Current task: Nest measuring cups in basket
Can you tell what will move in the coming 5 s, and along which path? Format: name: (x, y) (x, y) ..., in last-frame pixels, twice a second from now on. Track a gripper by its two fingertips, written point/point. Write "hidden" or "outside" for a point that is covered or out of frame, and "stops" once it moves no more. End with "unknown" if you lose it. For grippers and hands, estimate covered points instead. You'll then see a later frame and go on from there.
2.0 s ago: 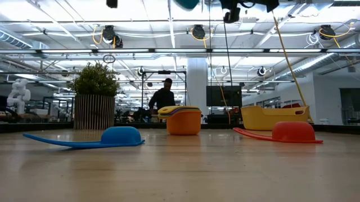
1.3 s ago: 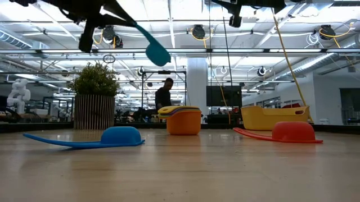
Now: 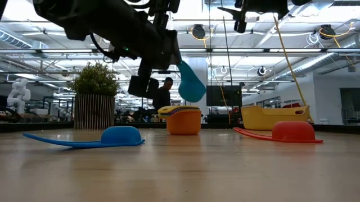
teal measuring cup: (191, 84) (183, 89) (187, 96) (187, 104) (186, 111) stops
robot's left gripper: (182, 61)/(182, 60) (174, 66)/(175, 66) (180, 79)/(180, 76) (175, 97)/(181, 79) (150, 93)/(166, 73) (118, 71)/(138, 56) (106, 73)/(126, 57) (99, 68)/(118, 50) (106, 63)/(128, 42) (133, 36)/(154, 10) (144, 21)/outside
robot's right gripper: outside/(219, 7) outside/(221, 3) outside/(220, 5) outside/(220, 6) outside/(219, 9) (218, 4)/(223, 20) (234, 11)/(243, 26) (241, 1)/(251, 19) (257, 15)/(254, 36) (244, 58)/(232, 73) (235, 102)/(226, 112)

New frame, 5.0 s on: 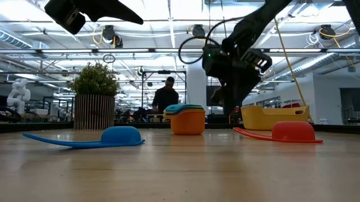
red measuring cup: (285, 133) (285, 133) (285, 133) (301, 133) (322, 109) (265, 44) (228, 1) hidden hidden hidden hidden
robot's left gripper: (144, 21)/outside (143, 23)/outside (145, 19)/outside (146, 20)/outside (143, 30)/(162, 3) (141, 33)/(159, 5) (158, 10)/outside outside outside outside outside
robot's right gripper: (235, 102)/(226, 112) (235, 117)/(225, 126) (246, 125)/(235, 134) (272, 143)/(270, 145) (271, 111)/(271, 111) (240, 29)/(240, 29) outside outside outside outside outside

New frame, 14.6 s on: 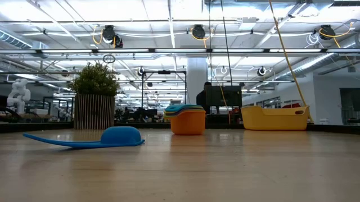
red measuring cup: hidden hidden hidden hidden hidden hidden hidden hidden (194, 23) (194, 41) (193, 60)
robot's left gripper: outside outside outside outside outside outside outside outside outside (187, 30)/(187, 29) (188, 37)/(189, 36)

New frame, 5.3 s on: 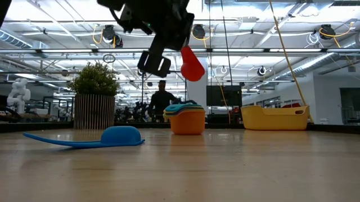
red measuring cup: (192, 66) (195, 88) (189, 88) (189, 94) (189, 101) (185, 104) (185, 109) stops
robot's left gripper: (187, 42)/(187, 42) (190, 64)/(190, 64) (183, 65)/(183, 65) (185, 79)/(186, 77) (188, 88)/(190, 84) (182, 101)/(191, 91) (164, 111)/(187, 90) (159, 73)/(177, 58) (181, 78)/(205, 61) (159, 93)/(183, 84) (147, 98)/(177, 89)

